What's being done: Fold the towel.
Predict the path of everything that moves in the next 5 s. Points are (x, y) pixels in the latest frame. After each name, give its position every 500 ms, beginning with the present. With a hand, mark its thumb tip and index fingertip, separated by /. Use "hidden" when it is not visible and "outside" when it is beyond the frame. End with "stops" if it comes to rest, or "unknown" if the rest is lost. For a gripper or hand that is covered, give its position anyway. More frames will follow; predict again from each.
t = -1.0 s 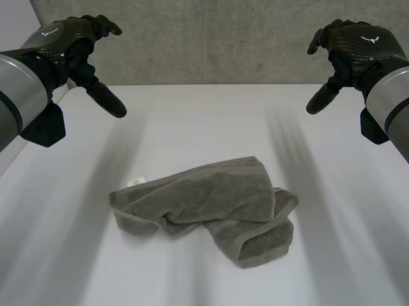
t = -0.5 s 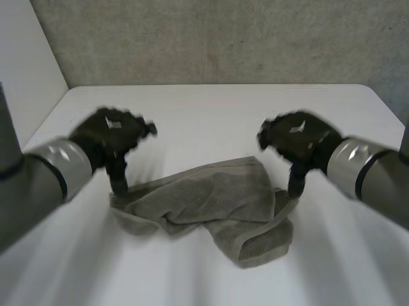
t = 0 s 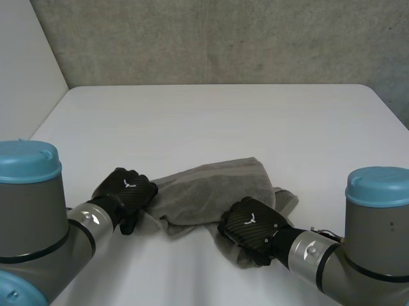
gray towel: (216, 205) (216, 197) (144, 94) (210, 201) (212, 203) (214, 205) (173, 46) (188, 140) (189, 162) stops
left hand: (126, 232)/(154, 192) (130, 196)/(150, 163) (83, 86)/(88, 54) (127, 222)/(137, 191) (121, 211)/(134, 179) (116, 200)/(131, 166) outside (127, 161)/(136, 139) (115, 217)/(134, 192) (109, 206)/(121, 184) (109, 206)/(121, 184)
right hand: (259, 262)/(223, 234) (254, 226)/(228, 201) (288, 38)/(273, 24) (334, 178)/(295, 132) (290, 192)/(264, 156) (246, 205)/(234, 180) outside (258, 163)/(238, 143) (263, 202)/(246, 183) (268, 189)/(258, 174) (275, 193)/(263, 176)

